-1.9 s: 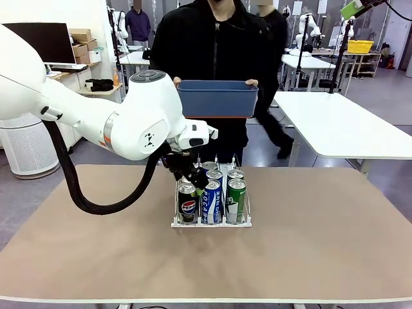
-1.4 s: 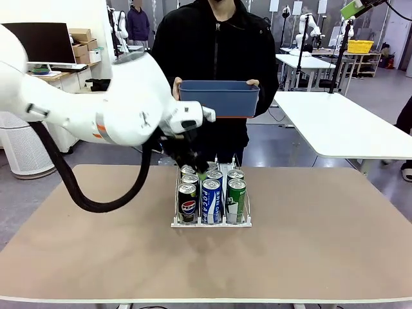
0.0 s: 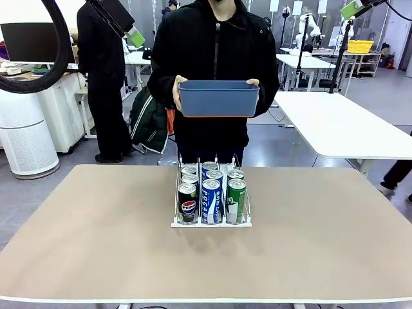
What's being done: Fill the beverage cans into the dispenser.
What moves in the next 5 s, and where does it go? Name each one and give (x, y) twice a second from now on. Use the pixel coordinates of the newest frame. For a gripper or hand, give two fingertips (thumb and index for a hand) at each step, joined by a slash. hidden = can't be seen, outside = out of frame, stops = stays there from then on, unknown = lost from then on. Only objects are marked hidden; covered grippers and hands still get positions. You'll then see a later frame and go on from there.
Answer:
green and white soda can: hidden hidden (212, 100) (213, 92) (220, 55) (246, 47) (279, 58) (284, 60) (284, 61) (286, 64) (291, 65)
blue plastic bin: (219, 98) (219, 100) (220, 102) (217, 103) (215, 100) (203, 101) (187, 103) (181, 105) (182, 105) (187, 104) (194, 105)
hand on the left: (187, 80)/(180, 104) (187, 82)/(180, 106) (187, 85)/(181, 108) (185, 84)/(178, 107) (183, 83)/(176, 106) (173, 83)/(165, 103) (161, 82)/(151, 98) (154, 85)/(146, 99) (155, 85)/(147, 99) (160, 84)/(151, 98) (165, 84)/(157, 99)
hand on the right: (247, 82)/(257, 97) (232, 89)/(239, 99) (217, 95)/(221, 101) (217, 88)/(220, 95) (225, 55)/(219, 65) (245, 48)/(243, 58) (266, 58)/(277, 71) (268, 60)/(282, 73) (268, 61)/(282, 74) (270, 64)/(284, 77) (275, 65)/(289, 79)
robot's left gripper: (141, 45)/(127, 35) (142, 45)/(128, 35) (143, 33)/(128, 23) (143, 30)/(127, 19) stops

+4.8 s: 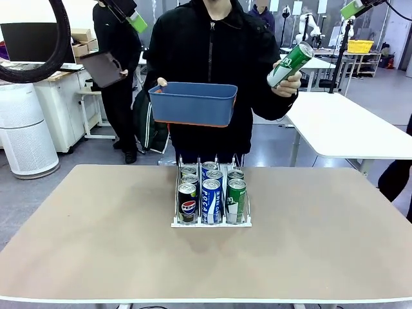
green and white soda can: (290, 64) (293, 66) (295, 68) (296, 69) (297, 70) (298, 70) (299, 71) (298, 72) stops
hand on the right: (274, 64)/(288, 78) (276, 66)/(290, 80) (279, 68)/(293, 82) (280, 69)/(294, 82) (281, 69)/(295, 82) (282, 69)/(296, 82) (282, 70)/(297, 83) stops
robot's right gripper: (353, 15)/(343, 16) (353, 15)/(343, 16) (348, 24)/(337, 29) (331, 43)/(320, 50) (322, 51)/(311, 57) (314, 56)/(303, 61) (310, 61)/(299, 66) (299, 69)/(297, 69) (300, 68)/(298, 69) (303, 67)/(297, 70) (304, 67)/(297, 70)

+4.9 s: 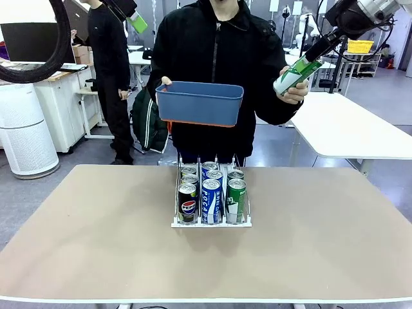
green and white soda can: (297, 74) (297, 75) (297, 76) (297, 76) (297, 76) (297, 76) (297, 77) (298, 79) (310, 85) (311, 113) (306, 129)
blue plastic bin: (200, 104) (200, 104) (200, 104) (198, 105) (195, 106) (193, 104) (203, 102) (205, 102) (211, 101) stops
hand on the left: (170, 83)/(159, 102) (170, 84)/(159, 102) (170, 84)/(159, 103) (168, 85)/(158, 104) (164, 87)/(154, 108) (160, 85)/(152, 108) (171, 84)/(162, 107) (174, 83)/(165, 106) (179, 84)/(171, 107) stops
hand on the right: (281, 72)/(296, 86) (281, 69)/(301, 88) (281, 66)/(305, 91) (282, 63)/(309, 92) (282, 60)/(313, 93) (283, 53)/(317, 88) (290, 55)/(323, 89) (258, 75)/(265, 111) (247, 82)/(255, 109) (245, 84)/(252, 109) (244, 84)/(251, 109)
robot's right gripper: (304, 67)/(297, 70) (304, 67)/(297, 70) (304, 67)/(297, 70) (303, 68)/(297, 71) (303, 68)/(297, 71) (303, 68)/(297, 71) (301, 70)/(298, 71) (304, 70)/(297, 73) (316, 74)/(310, 78) (317, 105)/(311, 115) (308, 125)/(302, 136)

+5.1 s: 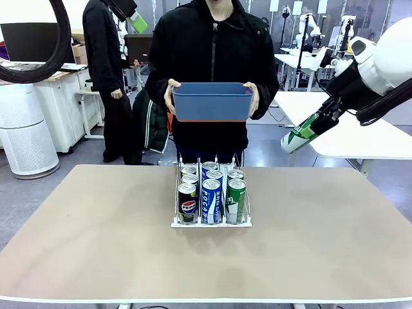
green and white soda can: (305, 131) (306, 130) (302, 149) (282, 168) (264, 187) (257, 197) (252, 202) (248, 201) (245, 200) (243, 195) (240, 190)
green and white soda can: (236, 201) (236, 201) (236, 201) (236, 201) (236, 201) (236, 201) (235, 200) (234, 197) (233, 194) (232, 191) (231, 188)
green and white soda can: (235, 190) (235, 190) (235, 190) (235, 190) (235, 190) (235, 190) (235, 189) (233, 186) (232, 183) (232, 181) (231, 178)
robot's right gripper: (309, 124)/(303, 135) (311, 122)/(304, 133) (308, 139)/(300, 150) (287, 160)/(278, 173) (265, 180)/(257, 192) (264, 190)/(257, 203) (254, 194)/(246, 207) (248, 193)/(241, 206) (249, 190)/(242, 204) (247, 188)/(240, 202) (244, 180)/(237, 193)

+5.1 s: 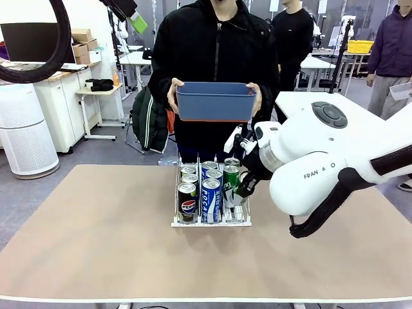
green and white soda can: (239, 189) (237, 197) (236, 200) stops
robot's right gripper: (243, 180)/(236, 193) (235, 189)/(227, 202) (237, 192)/(229, 205) (239, 190)/(228, 208) (244, 168)/(230, 187) (252, 156)/(238, 174) (259, 145)/(245, 164) (258, 148)/(244, 167) (258, 146)/(244, 165) (277, 91)/(262, 101) (292, 38)/(276, 44)

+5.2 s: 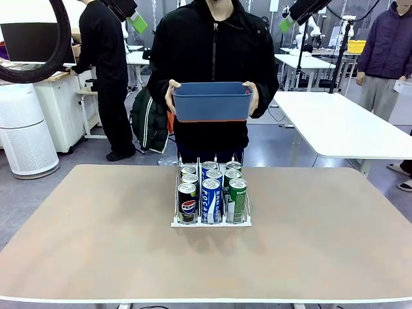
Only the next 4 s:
robot's right gripper: (298, 23)/(282, 28) (305, 13)/(290, 18) (305, 16)/(289, 20) (305, 18)/(290, 22) (304, 21)/(290, 23) stops

